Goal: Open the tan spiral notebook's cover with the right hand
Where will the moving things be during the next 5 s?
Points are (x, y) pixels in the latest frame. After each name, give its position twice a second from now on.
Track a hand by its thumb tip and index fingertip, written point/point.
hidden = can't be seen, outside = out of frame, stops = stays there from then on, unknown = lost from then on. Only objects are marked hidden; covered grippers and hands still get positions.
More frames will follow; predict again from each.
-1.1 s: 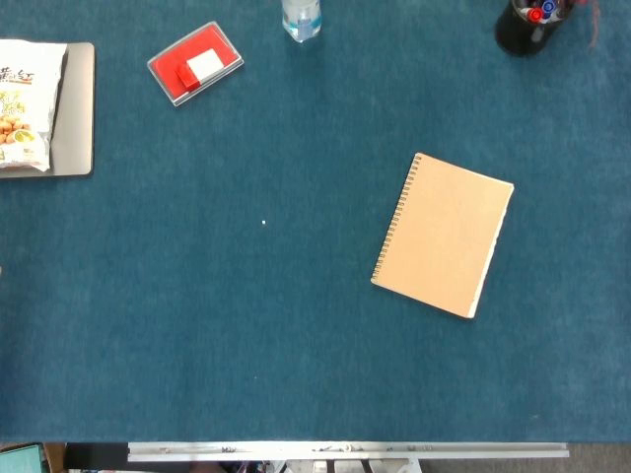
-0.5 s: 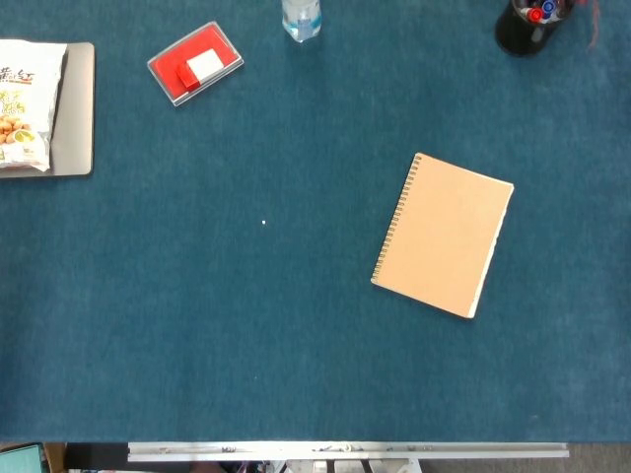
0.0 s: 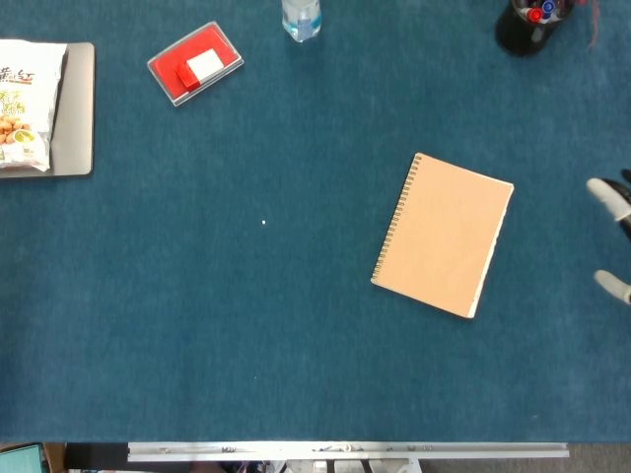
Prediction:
right robot hand: (597, 275)/(590, 182) (574, 258)/(551, 182) (538, 261)/(511, 191) (505, 266)/(474, 200) (495, 266)/(463, 201) (491, 266)/(458, 202) (491, 267)/(457, 203) (492, 268)/(459, 203) (493, 266)/(460, 202) (487, 262)/(455, 197) (479, 256)/(447, 192)

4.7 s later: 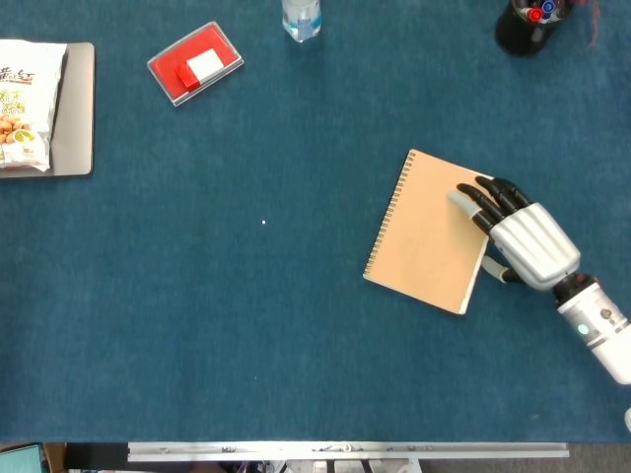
tan spiral notebook: (436, 232) (430, 229) (427, 227) (426, 225) (429, 225) (450, 233) (499, 257) (542, 277) (542, 274) (527, 266) (514, 262)
right robot hand: (482, 259)/(450, 194) (475, 252)/(445, 191) (471, 246)/(444, 195) (473, 243)/(449, 206) (476, 241)/(462, 220) (496, 245)/(486, 232) (539, 258)/(529, 246) (557, 258)/(548, 247) (528, 235)/(519, 223) (493, 216)/(473, 183) (470, 211)/(435, 145)

